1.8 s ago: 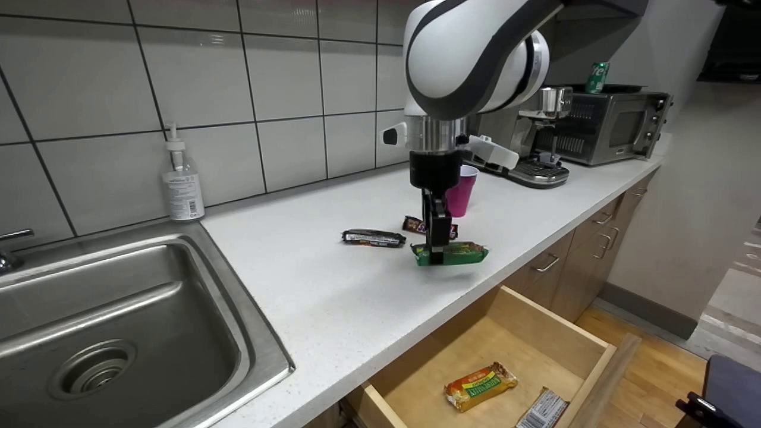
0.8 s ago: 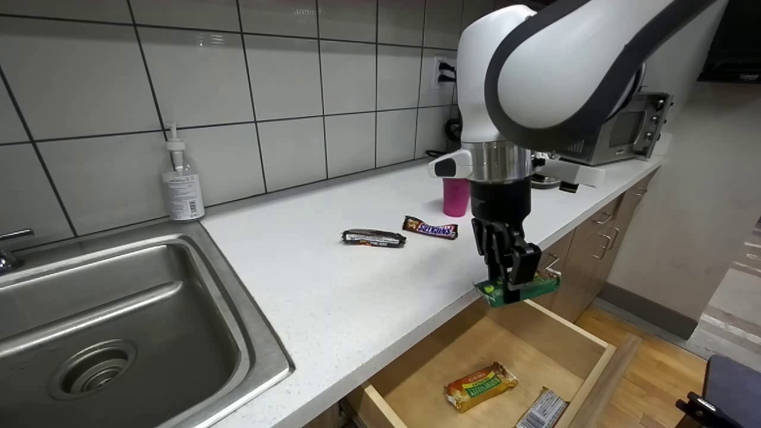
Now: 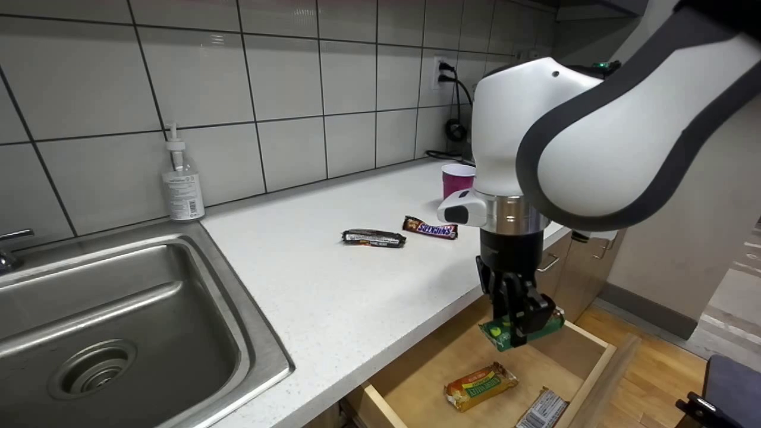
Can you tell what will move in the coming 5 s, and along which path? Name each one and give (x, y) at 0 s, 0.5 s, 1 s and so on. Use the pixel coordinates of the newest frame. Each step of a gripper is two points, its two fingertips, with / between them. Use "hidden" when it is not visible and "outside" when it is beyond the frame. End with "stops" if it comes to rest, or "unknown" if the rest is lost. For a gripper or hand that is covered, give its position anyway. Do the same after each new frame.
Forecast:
green granola bar: (522, 328) (518, 352) (514, 370) (509, 384) (505, 397) (502, 407) stops
gripper: (500, 325)/(517, 343) (496, 350)/(513, 369) (493, 367)/(509, 387) (484, 356)/(514, 395) (465, 318)/(497, 361) (442, 272)/(465, 308) (416, 241)/(426, 272) (392, 225)/(391, 252) (383, 215)/(379, 239) (383, 216)/(378, 238) (381, 224)/(375, 244)

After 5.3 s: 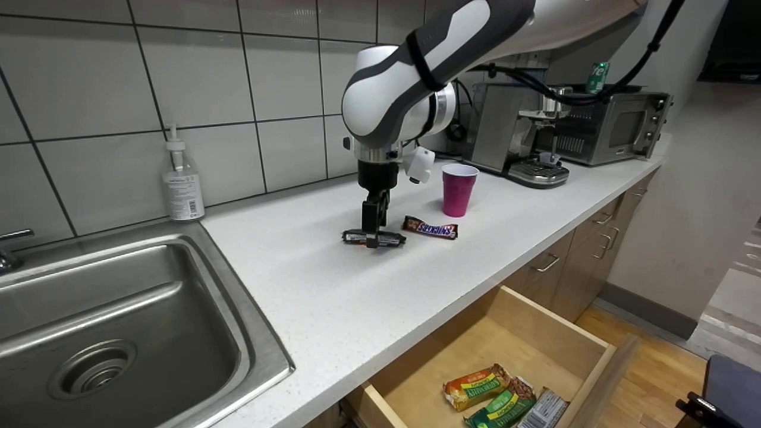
dark brown candy bar: (373, 238) (373, 238) (373, 238) (376, 231) (402, 242) (439, 260) (476, 287) (498, 320) (499, 346) (498, 358) (502, 372)
gripper: (380, 226)/(374, 247) (379, 235)/(375, 249) (376, 238)/(375, 242) (380, 232)/(379, 235) (405, 243)/(405, 246) (444, 258)/(445, 262) (481, 287)/(484, 291) (500, 318)/(505, 323) (501, 343)/(506, 348) (500, 356)/(505, 362) (491, 347)/(513, 371)

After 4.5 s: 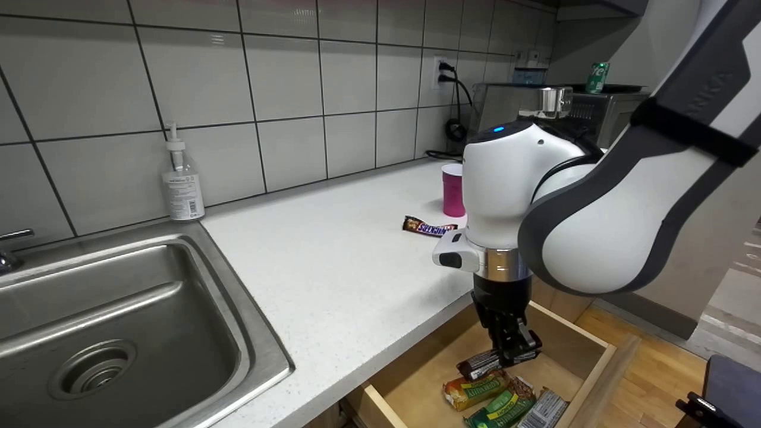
dark brown candy bar: (498, 359) (502, 373) (505, 387) (508, 396) stops
gripper: (500, 357)/(505, 362) (490, 345)/(513, 371) (470, 305)/(503, 344) (448, 262)/(470, 295) (427, 230)/(433, 258) (419, 214)/(415, 237) (422, 206)/(411, 226) (430, 209)/(417, 227) (435, 214)/(421, 232) (435, 218)/(421, 235) (435, 224)/(423, 239)

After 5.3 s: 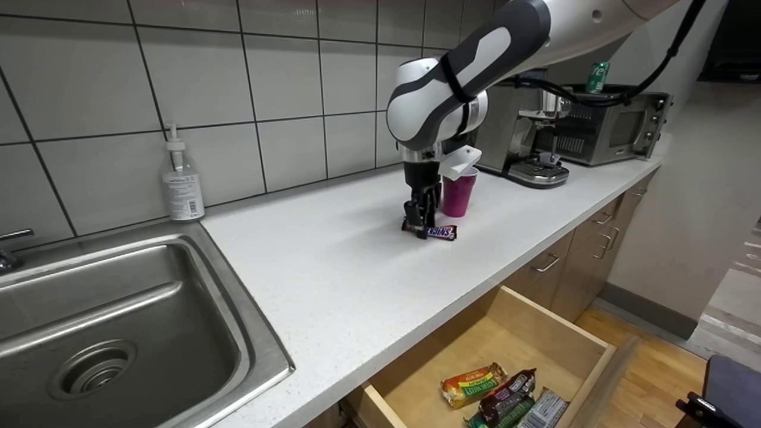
Snickers bar: (429, 229) (426, 227) (411, 219) (428, 233) (477, 260) (517, 289) (530, 326) (519, 354) (514, 372) (504, 376) (501, 377)
gripper: (431, 229)/(423, 238) (425, 231)/(423, 234) (411, 221)/(408, 225) (423, 237)/(423, 241) (473, 264)/(476, 269) (517, 294)/(522, 301) (524, 330)/(531, 338) (513, 359)/(519, 368) (507, 376)/(513, 385) (495, 365)/(511, 394) (490, 336)/(515, 382)

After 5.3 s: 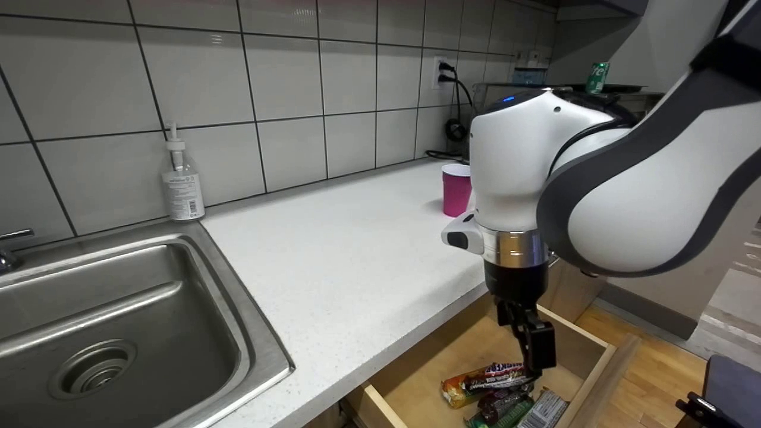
green granola bar: (502, 411) (502, 411) (502, 411) (502, 411) (502, 411) (502, 411) (502, 411) (501, 411) (490, 404) (466, 387) (453, 375)
dark brown candy bar: (505, 398) (505, 398) (505, 398) (505, 398) (505, 398) (505, 398) (505, 398) (505, 398) (495, 390) (471, 371) (458, 360)
Snickers bar: (501, 377) (501, 377) (501, 377) (501, 377) (501, 377) (501, 377) (501, 377) (500, 376) (490, 369) (468, 352) (455, 342)
orange granola bar: (474, 385) (474, 385) (474, 385) (474, 385) (474, 385) (474, 385) (474, 385) (474, 385) (464, 377) (446, 360) hidden
silver snack bar: (541, 414) (541, 414) (541, 414) (541, 414) (541, 414) (541, 414) (541, 414) (540, 413) (526, 408) (496, 390) (479, 377)
wooden drawer: (493, 380) (493, 380) (493, 380) (493, 380) (493, 380) (493, 380) (493, 380) (493, 380) (484, 376) (467, 372) (457, 370)
gripper: (503, 326)/(532, 373) (540, 331)/(579, 380) (570, 340)/(616, 392) (584, 351)/(604, 408) (608, 372)/(596, 426) (641, 397)/outside (663, 423)/outside outside (636, 425)/outside (590, 401)/outside (563, 386)/(522, 416)

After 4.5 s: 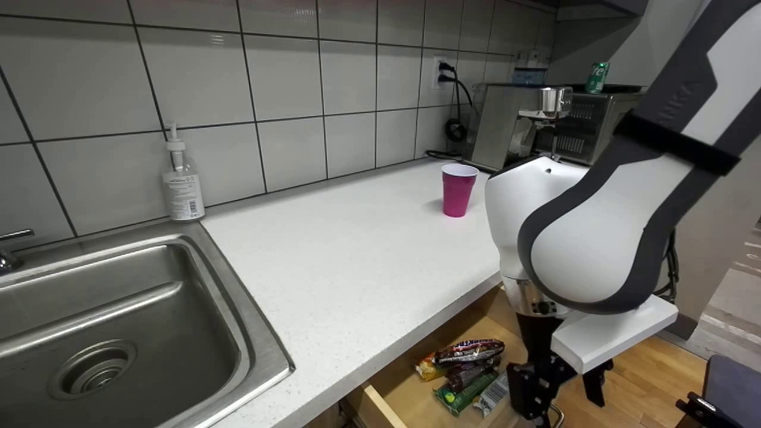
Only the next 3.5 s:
green granola bar: (467, 388) (454, 376) (440, 364) (434, 358) hidden hidden hidden hidden
dark brown candy bar: (472, 372) (459, 361) (446, 350) (436, 344) hidden hidden hidden hidden
Snickers bar: (468, 353) (455, 342) (442, 332) (433, 326) hidden hidden hidden hidden
silver snack bar: (497, 391) (480, 378) (464, 365) (453, 358) hidden hidden hidden hidden
wooden drawer: (467, 372) (457, 370) (447, 367) (436, 364) (425, 360) (419, 357) stops
gripper: (593, 403)/outside (565, 387)/(524, 417) (543, 373)/(504, 401) (521, 358)/(483, 385) (500, 346)/(463, 370) (488, 340)/(451, 363) (478, 334)/(440, 356) (472, 300)/(432, 318)

